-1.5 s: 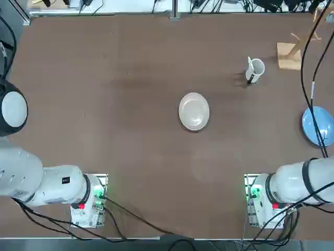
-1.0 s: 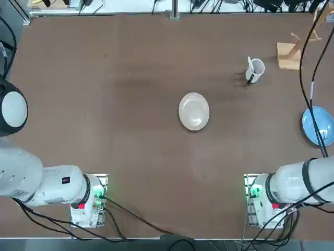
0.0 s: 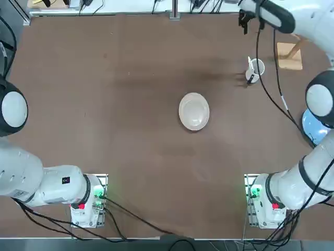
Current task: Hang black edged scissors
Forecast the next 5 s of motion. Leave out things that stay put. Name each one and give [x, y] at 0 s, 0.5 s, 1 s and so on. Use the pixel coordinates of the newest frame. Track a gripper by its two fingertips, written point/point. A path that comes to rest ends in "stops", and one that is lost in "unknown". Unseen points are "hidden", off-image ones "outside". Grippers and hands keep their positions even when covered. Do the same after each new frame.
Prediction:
scissors with white handles and black blades: [251, 67] [251, 67] [251, 67] [251, 67] [251, 67] [251, 67] [252, 68] [252, 68] [254, 62] [257, 52] [263, 43]
right gripper: [245, 34]/[261, 30] [244, 46]/[260, 41] [243, 58]/[258, 53] [243, 67]/[257, 62] [246, 68]/[258, 65] [248, 68]/[257, 66] [249, 69]/[255, 67] [250, 69]/[254, 67] [252, 61]/[256, 59] [254, 49]/[258, 48] [261, 38]/[265, 37]

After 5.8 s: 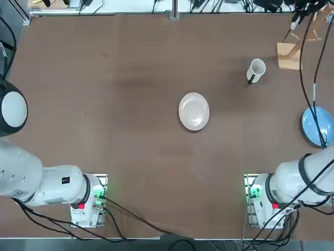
scissors with white handles and black blades: [291, 29] [302, 21] [304, 18] [304, 17] [305, 16] [307, 18] [309, 20] [313, 20] [312, 22] stops
right gripper: [294, 21]/[299, 23] [306, 13]/[312, 16] [311, 10]/[315, 13] [311, 10]/[316, 13] [311, 9]/[316, 12] [313, 11]/[318, 14] [314, 12]/[320, 17] [312, 11]/[323, 19] outside outside outside

